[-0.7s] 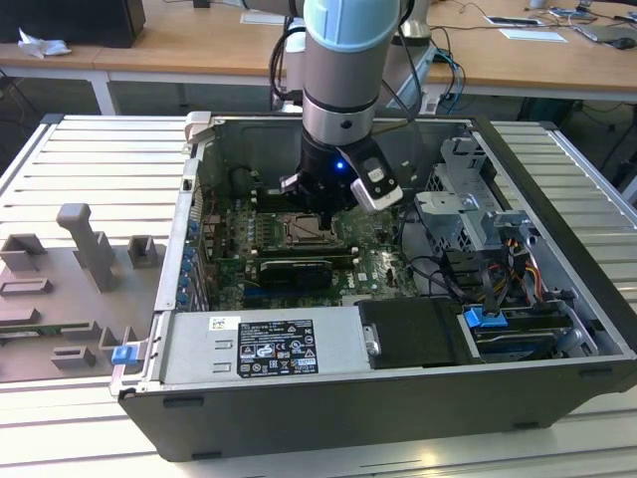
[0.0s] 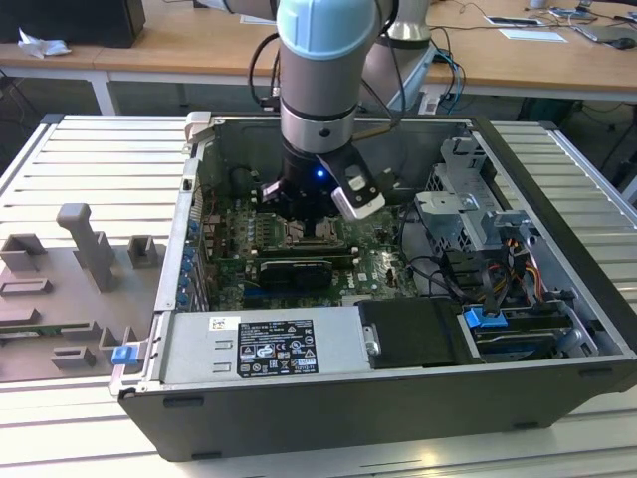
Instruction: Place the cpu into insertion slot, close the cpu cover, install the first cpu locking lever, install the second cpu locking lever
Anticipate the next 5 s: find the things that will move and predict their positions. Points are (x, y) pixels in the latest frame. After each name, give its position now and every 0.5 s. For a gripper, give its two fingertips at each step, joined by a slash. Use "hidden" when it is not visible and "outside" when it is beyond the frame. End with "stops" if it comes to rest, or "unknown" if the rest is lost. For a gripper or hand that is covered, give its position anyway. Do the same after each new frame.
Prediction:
gripper: (310, 235)/(309, 235) (302, 240)/(301, 240) (301, 241)/(300, 241) (294, 243)/(294, 243) (292, 247)/(291, 247) (286, 247)/(286, 247) (283, 247)/(283, 247) (282, 247)/(282, 247) (282, 246)/(281, 246) (282, 242)/(281, 242) (282, 236)/(281, 236)

